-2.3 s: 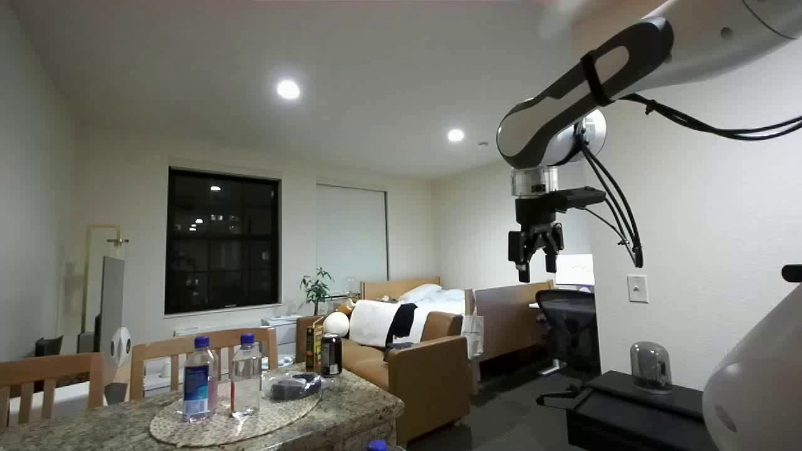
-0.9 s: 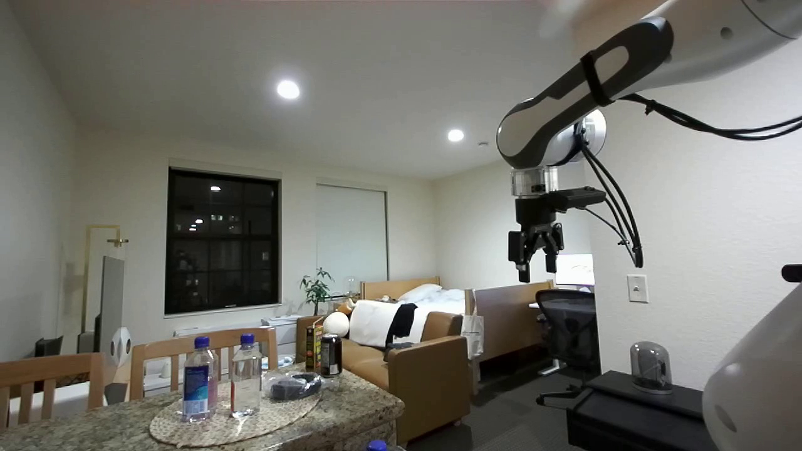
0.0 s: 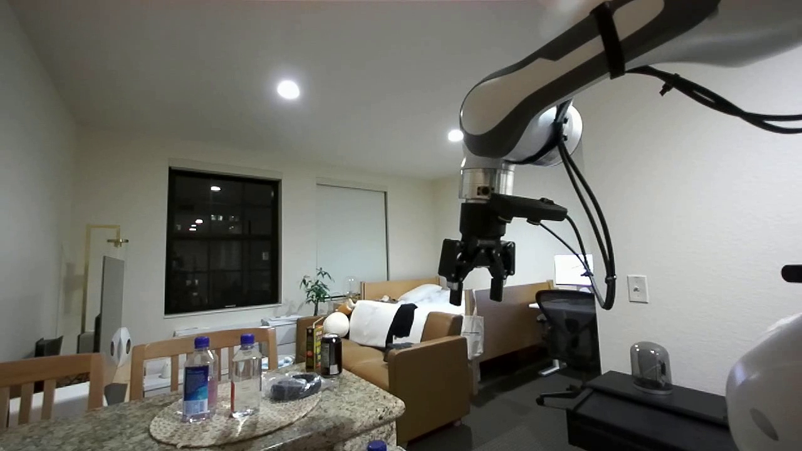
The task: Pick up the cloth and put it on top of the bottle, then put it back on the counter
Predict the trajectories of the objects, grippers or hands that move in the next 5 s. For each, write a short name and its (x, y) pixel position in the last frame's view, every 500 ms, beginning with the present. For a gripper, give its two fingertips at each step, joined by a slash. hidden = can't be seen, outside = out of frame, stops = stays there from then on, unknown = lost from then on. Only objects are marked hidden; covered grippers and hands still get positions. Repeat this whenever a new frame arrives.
gripper: (495, 301)/(457, 306) (457, 320)/(405, 329) (447, 345)/(394, 365) (448, 332)/(397, 347) (399, 386)/(344, 400) outside outside outside outside outside outside

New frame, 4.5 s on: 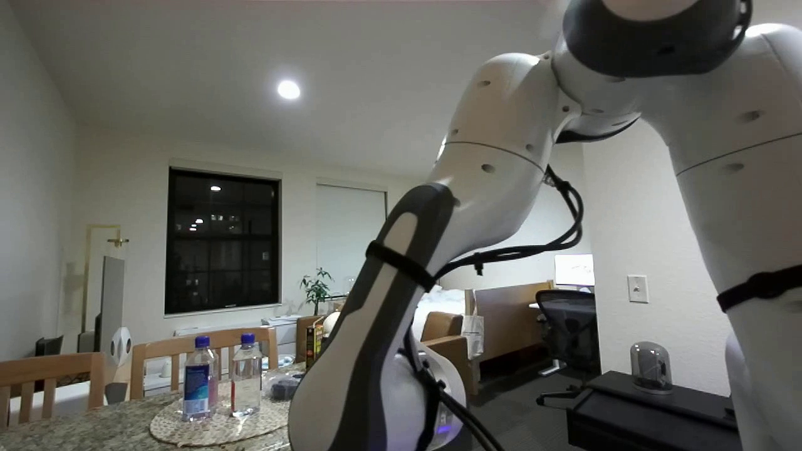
gray cloth: hidden hidden hidden hidden hidden hidden (255, 441) (303, 421) (326, 408) (340, 402) (353, 396)
gripper: outside outside outside outside outside outside outside (277, 402)/(272, 402) (307, 379)/(302, 379) (329, 365)/(324, 364) (343, 356)/(339, 356)

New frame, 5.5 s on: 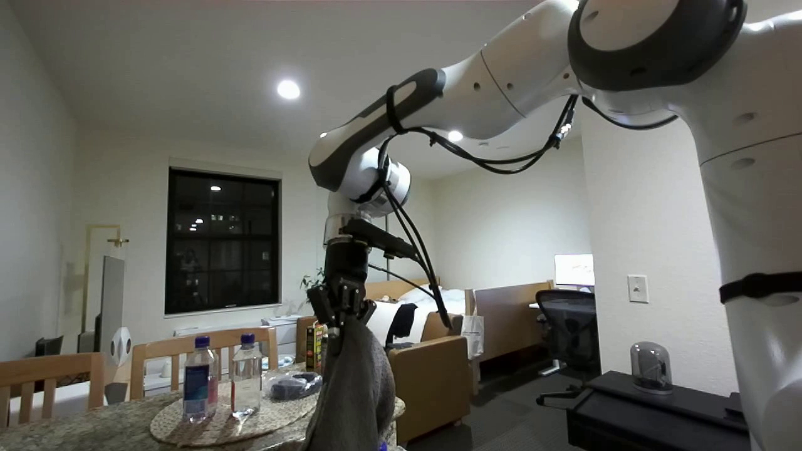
gray cloth: (353, 396) (370, 399) (383, 406) (392, 415) (398, 425) (400, 431) (382, 417) (372, 407) (369, 404) (373, 417) (378, 439)
gripper: (343, 356)/(339, 356) (363, 366)/(359, 366) (381, 376)/(378, 375) (397, 396)/(393, 395) (415, 426)/(411, 425) (412, 445)/(408, 444) (386, 405)/(382, 403) (368, 370)/(365, 368) (368, 364)/(364, 362) (364, 406)/(361, 404) outside

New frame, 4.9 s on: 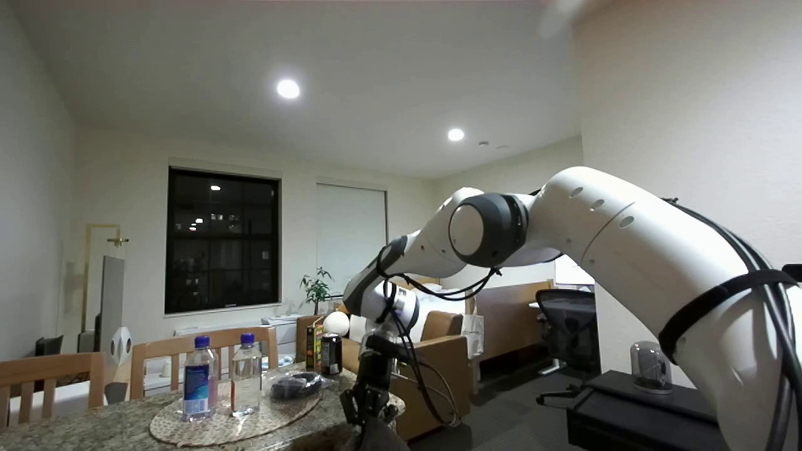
gripper: outside outside outside (394, 420)/(361, 417) (399, 354)/(365, 350) (405, 331)/(372, 327) (406, 338)/(371, 337) (408, 367)/(371, 377) (409, 366)/(373, 376) (409, 366)/(373, 376) (412, 377)/(376, 388)

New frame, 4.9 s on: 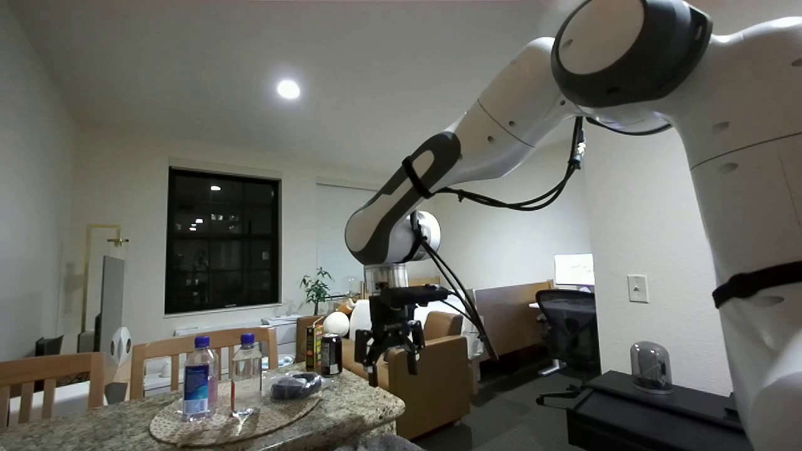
gray cloth: (386, 443) (386, 443) (386, 443) (386, 443) (387, 444) (389, 445) (388, 444) (388, 440) (388, 437) (384, 431) (359, 420)
gripper: (412, 375)/(376, 386) (418, 397)/(384, 411) (418, 423)/(383, 434) (414, 426)/(381, 435) (421, 442)/(387, 450) outside outside outside outside (379, 418)/(376, 417) (343, 383)/(339, 383)

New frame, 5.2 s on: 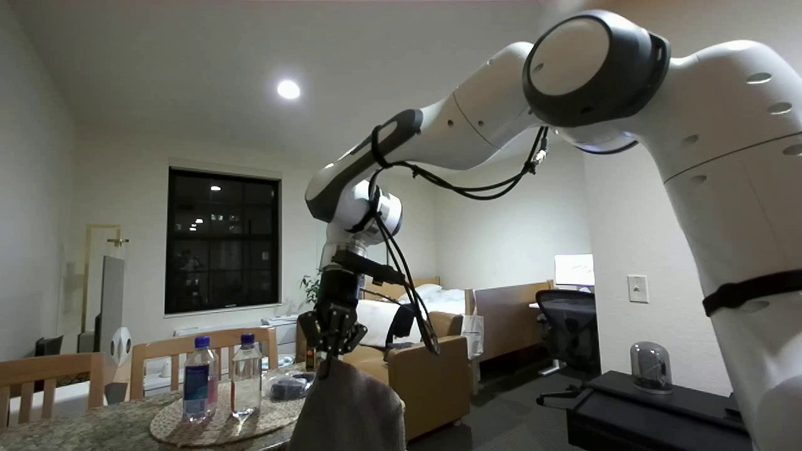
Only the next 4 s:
gray cloth: (350, 416) (305, 426) (266, 435) hidden hidden hidden hidden hidden hidden
gripper: (330, 380)/(326, 379) (287, 381)/(282, 381) (229, 444)/(222, 446) outside outside outside outside outside outside

